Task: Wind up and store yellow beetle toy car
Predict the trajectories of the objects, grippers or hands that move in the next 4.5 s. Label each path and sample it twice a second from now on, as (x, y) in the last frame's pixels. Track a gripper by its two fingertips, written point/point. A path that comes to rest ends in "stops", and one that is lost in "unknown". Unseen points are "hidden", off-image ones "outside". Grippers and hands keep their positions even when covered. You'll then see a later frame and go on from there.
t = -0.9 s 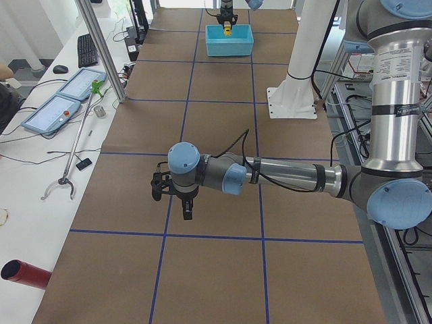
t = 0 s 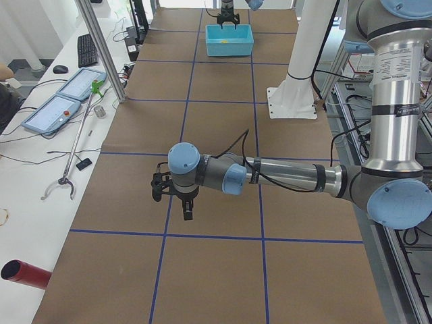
robot's left gripper: (188, 215)/(188, 192) (188, 215)/(188, 192) (188, 215)/(188, 192) (189, 218)/(188, 195) (191, 228)/(194, 204) (196, 232)/(199, 208) (199, 232)/(202, 208) (201, 233)/(205, 209) (201, 236)/(206, 212) (201, 237)/(206, 214)
robot's right gripper: (233, 31)/(221, 30) (231, 30)/(219, 28) (223, 20)/(214, 14) (218, 6)/outside (219, 2)/outside stops

